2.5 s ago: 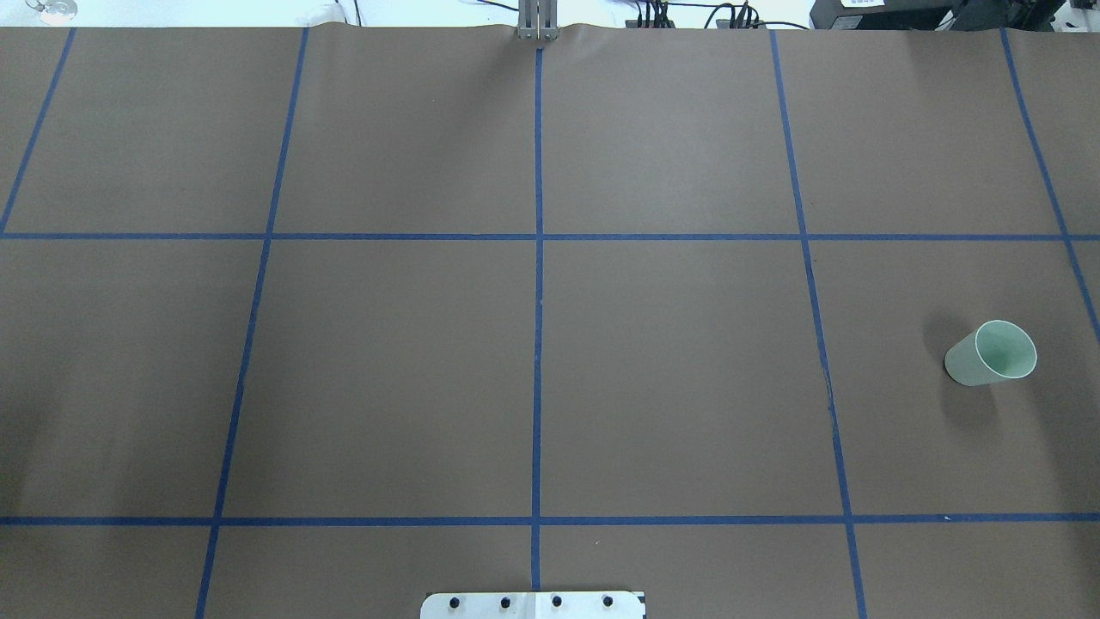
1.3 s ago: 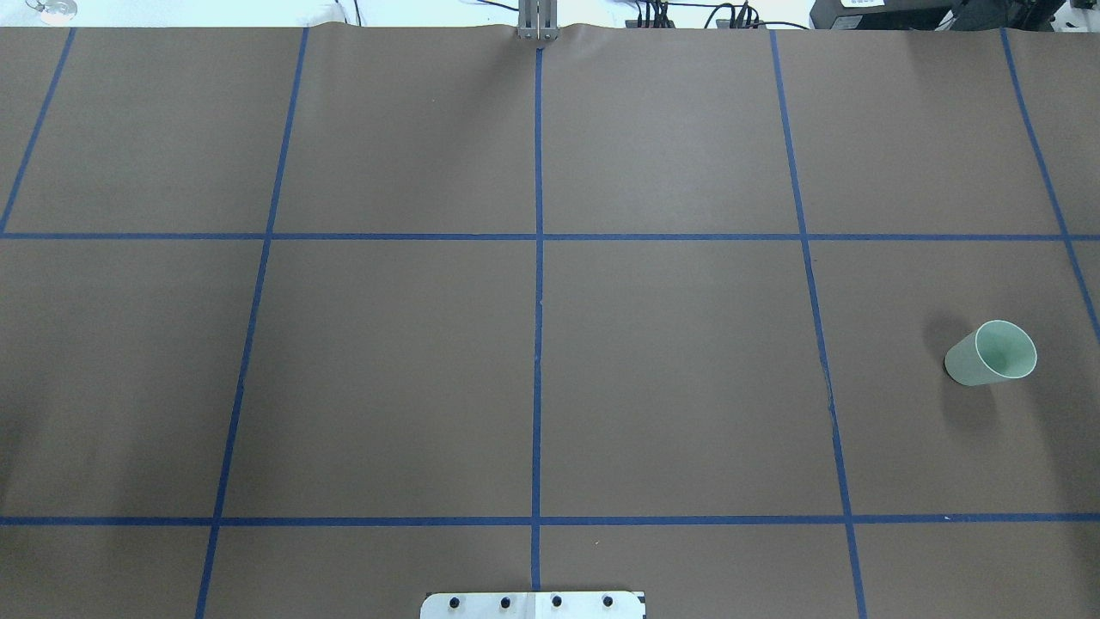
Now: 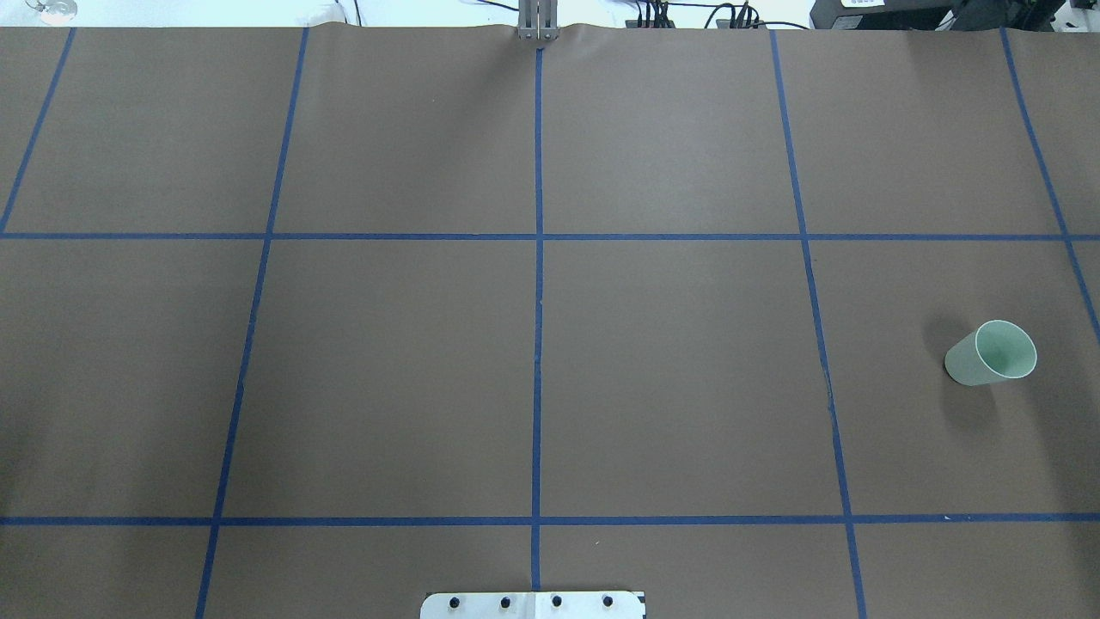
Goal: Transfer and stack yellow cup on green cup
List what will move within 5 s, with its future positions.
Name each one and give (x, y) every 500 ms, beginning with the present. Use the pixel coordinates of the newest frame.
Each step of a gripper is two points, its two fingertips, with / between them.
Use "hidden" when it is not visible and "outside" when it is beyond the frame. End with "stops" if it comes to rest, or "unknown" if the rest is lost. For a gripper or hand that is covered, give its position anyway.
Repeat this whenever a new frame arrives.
yellow cup: hidden hidden hidden hidden hidden hidden hidden hidden hidden (60, 86) (164, 149)
robot's left gripper: outside outside outside outside outside outside outside outside outside (60, 130)/(80, 179) (198, 187)/(206, 244)
robot's right gripper: outside outside outside outside outside outside outside outside outside outside (1042, 187)/(1092, 171)

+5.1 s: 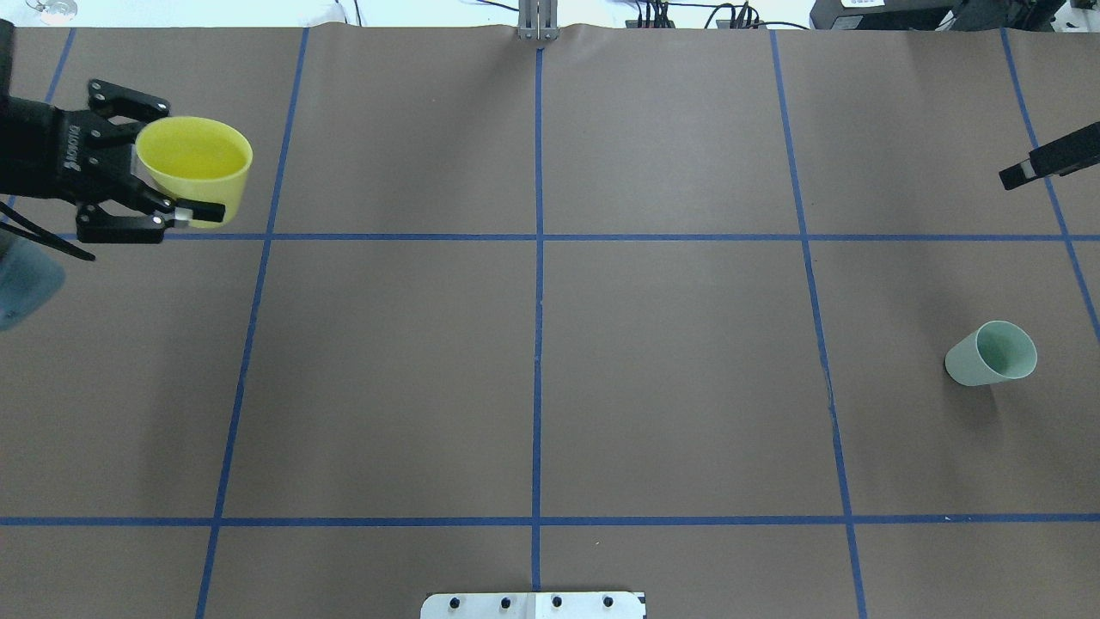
yellow cup: (196, 168) (334, 243) (393, 258) (434, 263) (439, 263) (443, 270) (446, 277) (447, 279) (447, 279) (458, 279) (473, 279)
robot's left gripper: (235, 207)/(240, 265) (372, 271)/(375, 330) (426, 279)/(435, 337) (456, 273)/(470, 329) (461, 273)/(475, 329) (465, 279)/(477, 336) (469, 286)/(481, 343) (470, 286)/(482, 343) (470, 286)/(482, 344) (469, 285)/(482, 345) (460, 278)/(477, 356)
robot's right gripper: (1004, 180)/(1054, 166) (801, 173)/(860, 175) (626, 214)/(699, 225) (526, 261)/(609, 272) (477, 262)/(563, 275) (462, 257)/(549, 270) (464, 252)/(546, 264) (453, 265)/(534, 274) (454, 282)/(512, 287) (480, 286)/(483, 286) (500, 286)/(503, 286)

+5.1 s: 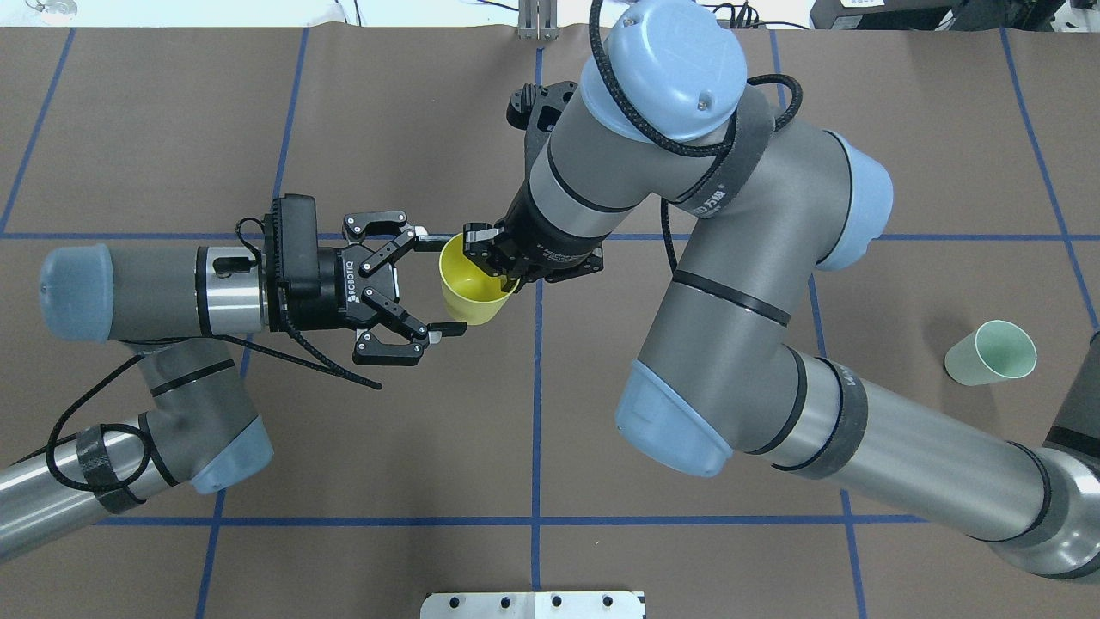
yellow cup: (476, 279) (572, 209) (671, 148) (752, 111) (827, 98) (905, 109) (967, 159) (1022, 207) (1052, 264) (1050, 310) (1037, 328)
robot's left gripper: (460, 278)/(476, 355) (456, 280)/(473, 355) (419, 265)/(445, 324) (350, 210)/(390, 251) (228, 180)/(278, 209) (64, 168)/(117, 203) outside outside outside outside outside
robot's right gripper: (509, 282)/(512, 283) (592, 225)/(595, 226) (700, 154)/(703, 154) (770, 118)/(773, 119) (851, 99)/(854, 99) (931, 110)/(934, 110) (995, 162)/(997, 162) (1050, 205)/(1052, 204) (1087, 262)/(1090, 262) (1078, 317)/(1081, 317) (1060, 332)/(1063, 332)

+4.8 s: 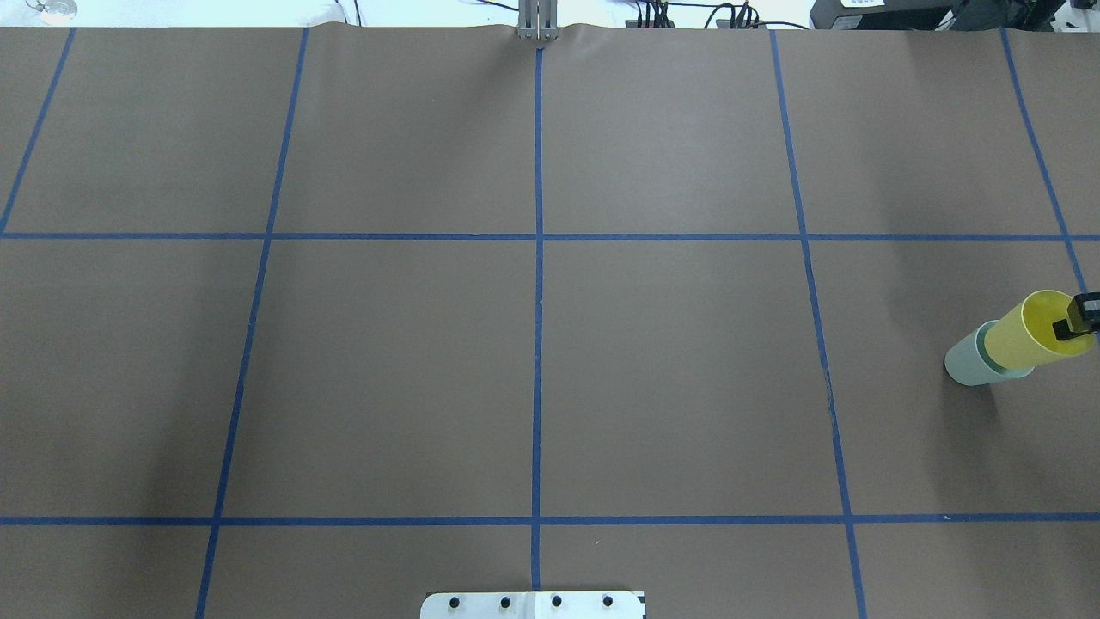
yellow cup: (1036, 328) (1038, 328) (1038, 328) (1033, 332) (1017, 340) (1006, 347) stops
robot's right gripper: (1060, 331)/(1063, 331) (1064, 330)/(1067, 330) (1060, 330)/(1063, 330) (1056, 332)/(1058, 331) (1048, 333)/(1051, 333) (1010, 329)/(1054, 325) (1066, 304)/outside outside outside outside outside

